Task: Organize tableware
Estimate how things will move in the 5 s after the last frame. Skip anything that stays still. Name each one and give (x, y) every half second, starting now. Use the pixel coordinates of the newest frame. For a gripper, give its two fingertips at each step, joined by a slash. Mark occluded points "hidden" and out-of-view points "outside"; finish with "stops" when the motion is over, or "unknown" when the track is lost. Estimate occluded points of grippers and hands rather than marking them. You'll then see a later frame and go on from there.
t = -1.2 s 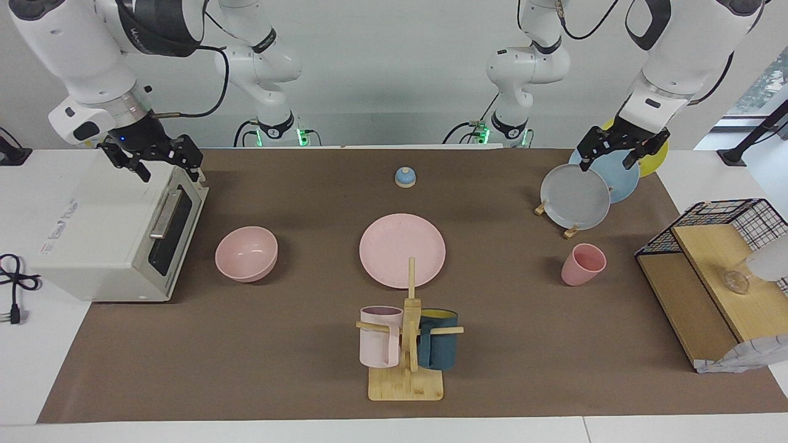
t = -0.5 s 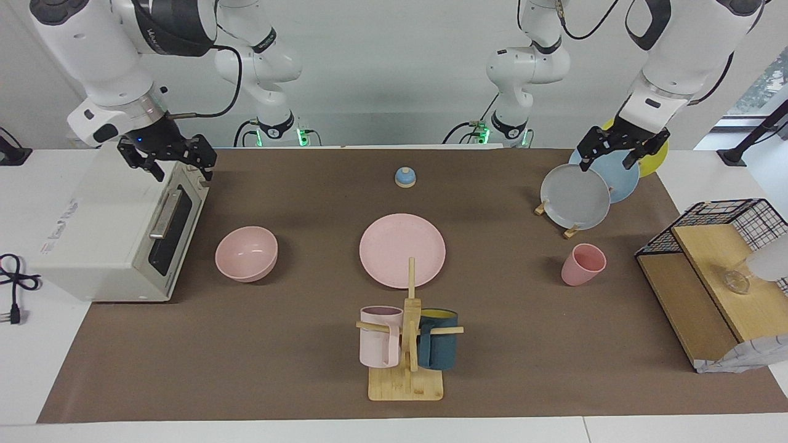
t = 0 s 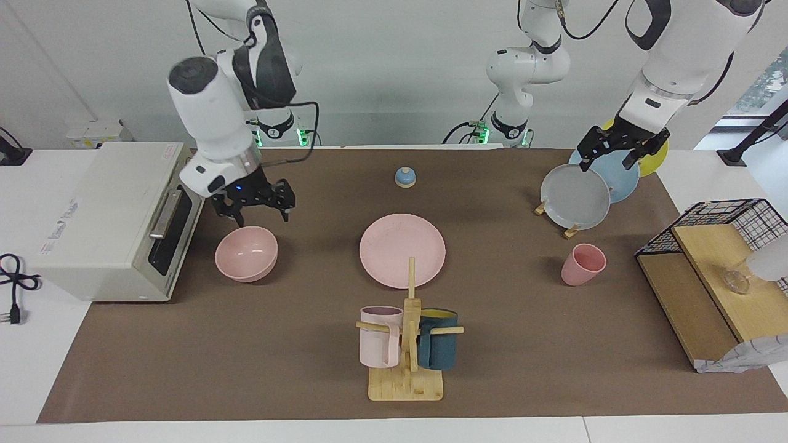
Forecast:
pink bowl: (246, 253) (246, 253) (246, 255) (268, 248) (342, 234) (398, 236) (401, 239) stops
pink handleless cup: (584, 265) (584, 265) (584, 265) (584, 265) (584, 265) (584, 265) (584, 265) (583, 265) (582, 264) (569, 234) (468, 210)
robot's left gripper: (586, 168)/(626, 166) (586, 168)/(626, 166) (586, 168)/(626, 166) (586, 168)/(626, 166) (587, 173)/(626, 170) (575, 245)/(610, 241) (566, 259)/(600, 255) (557, 262)/(589, 258) (562, 263)/(570, 263) (570, 241)/(572, 241) (443, 203)/(445, 203)
robot's right gripper: (244, 225)/(285, 220) (266, 257)/(301, 253) (270, 257)/(287, 255) (281, 250)/(283, 249) (384, 227)/(386, 227) (424, 241)/(425, 241) (428, 242)/(430, 242) (422, 240)/(437, 239) (389, 228)/(409, 228) (232, 186)/(278, 186) (190, 191)/(234, 191)

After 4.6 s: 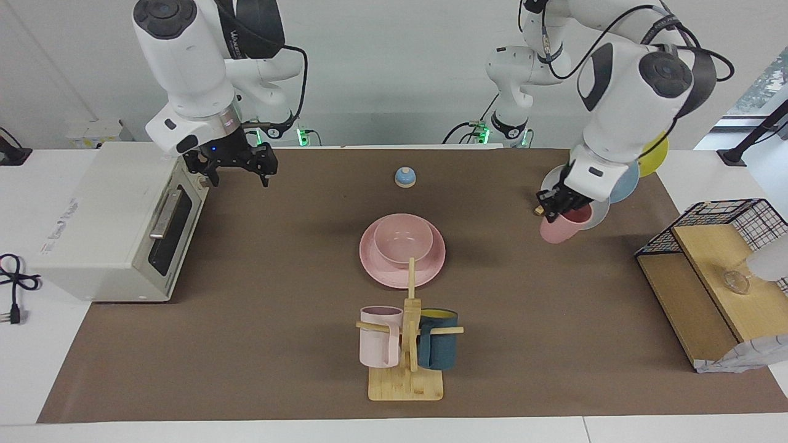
pink handleless cup: (565, 223) (435, 206) (411, 228) (409, 238) stops
robot's left gripper: (552, 221)/(553, 221) (414, 209)/(416, 209) (394, 230)/(396, 230) (392, 243)/(394, 243) (391, 247)/(393, 247) (384, 249)/(408, 241) (464, 209)/(500, 196) (586, 176)/(625, 170) (577, 181)/(615, 177) (579, 166)/(618, 162) (576, 167)/(616, 163)
robot's right gripper: (219, 183)/(265, 184) (185, 190)/(229, 189) (188, 184)/(230, 183) (183, 182)/(226, 182) (177, 183)/(220, 183) (175, 182)/(218, 182) (173, 181)/(216, 181) (170, 177)/(213, 178) (164, 166)/(209, 167) stops

